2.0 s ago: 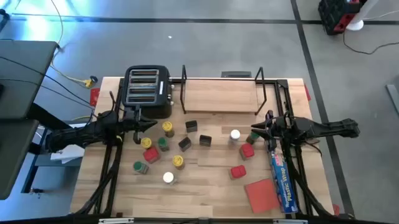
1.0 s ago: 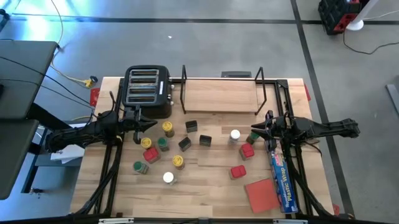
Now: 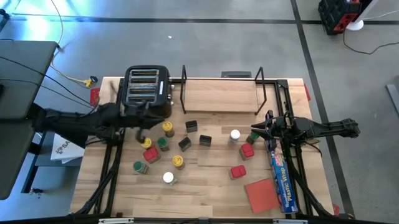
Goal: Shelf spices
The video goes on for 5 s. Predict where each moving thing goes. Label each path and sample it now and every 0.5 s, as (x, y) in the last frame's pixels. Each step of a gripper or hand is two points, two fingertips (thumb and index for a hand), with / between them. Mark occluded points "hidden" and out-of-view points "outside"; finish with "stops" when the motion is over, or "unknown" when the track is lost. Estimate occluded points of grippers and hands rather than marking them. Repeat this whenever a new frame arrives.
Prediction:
black spice tin: (205, 141) (205, 141) (205, 141) (205, 141) (204, 101) (198, 86) (194, 82) stops
hand on the left: outside outside outside outside outside (178, 208)/(176, 197) (177, 206)/(175, 194) (177, 210)/(174, 199) (179, 220)/(175, 211) outside outside
robot's left gripper: (168, 119)/(168, 119) (207, 127)/(205, 137) (207, 131)/(206, 142) (207, 134)/(207, 139) (209, 97)/(209, 102) (199, 75)/(199, 80) (196, 77)/(196, 82) (195, 75)/(195, 82) (197, 69)/(198, 78) (198, 114)/(198, 123) (189, 118)/(190, 129)

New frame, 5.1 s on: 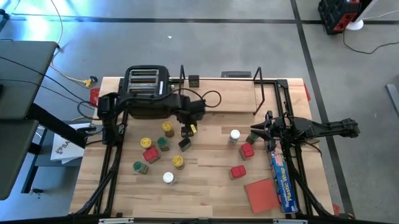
black spice tin: (191, 126) (191, 126) (195, 125) (194, 97) (194, 91) (194, 91) (194, 91) (194, 91) (194, 91) stops
robot's left gripper: (189, 117)/(190, 128) (191, 120)/(192, 127) (193, 120)/(194, 125) (197, 89)/(197, 94) (194, 86)/(194, 92) (193, 85)/(193, 91) (193, 83)/(193, 90) (194, 91)/(194, 93) (192, 93)/(192, 93) (193, 90)/(193, 90) (193, 89)/(193, 89)

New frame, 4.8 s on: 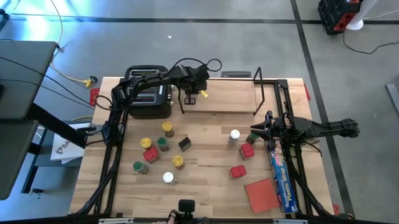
black spice tin: (185, 144) (185, 144) (185, 144) (185, 144) (185, 144) (185, 144) (186, 142) (195, 131) (194, 106) (193, 98) (193, 97)
robot's left gripper: (192, 89)/(192, 89) (194, 91)/(194, 91) (197, 88)/(197, 88) (198, 97)/(198, 97) (190, 127)/(191, 129) (178, 137)/(185, 146) (182, 137)/(187, 143) (192, 133)/(194, 137) (198, 98)/(199, 102) (194, 93)/(194, 98) (194, 91)/(193, 98)

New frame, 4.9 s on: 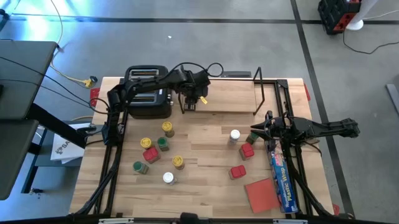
robot's left gripper: (194, 92)/(194, 98) (195, 87)/(194, 94) (195, 86)/(194, 91) (195, 87)/(195, 92) (197, 100)/(196, 104) (195, 97)/(195, 97) (196, 94)/(196, 94) (196, 95)/(196, 95) (209, 109)/(209, 109) (195, 120)/(195, 120) (183, 122)/(183, 122)

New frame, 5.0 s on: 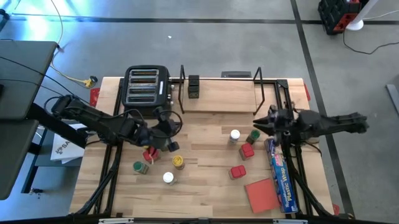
green-lidded spice jar: (252, 138) (252, 138) (252, 138) (252, 134) (243, 118) (225, 96) (213, 85) (209, 82) stops
robot's right gripper: (251, 126)/(251, 122) (256, 135)/(258, 126) (252, 141)/(256, 129) (253, 137)/(255, 131) (244, 115)/(246, 108) (223, 95)/(228, 90) (206, 84)/(211, 83) (209, 82)/(215, 80) (204, 82)/(212, 80) (206, 78)/(213, 74) (226, 79)/(234, 72)

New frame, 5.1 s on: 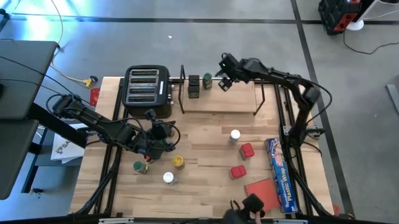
robot's left gripper: (175, 121)/(175, 121) (175, 120)/(175, 120) (175, 120)/(175, 120) (175, 120)/(175, 120) (175, 120)/(175, 120) (175, 120)/(175, 120) (175, 120)/(175, 120) (175, 120)/(175, 120) (166, 137)/(167, 140) (160, 134)/(159, 144) (165, 138)/(164, 147)
robot's right gripper: (225, 81)/(233, 74) (216, 82)/(223, 77) (214, 83)/(214, 83) (211, 86)/(211, 86) (209, 87)/(209, 87) (207, 84)/(207, 84) (209, 81)/(209, 81) (209, 76)/(209, 76) (212, 88)/(212, 88) (225, 110)/(225, 110) (226, 111)/(226, 111)

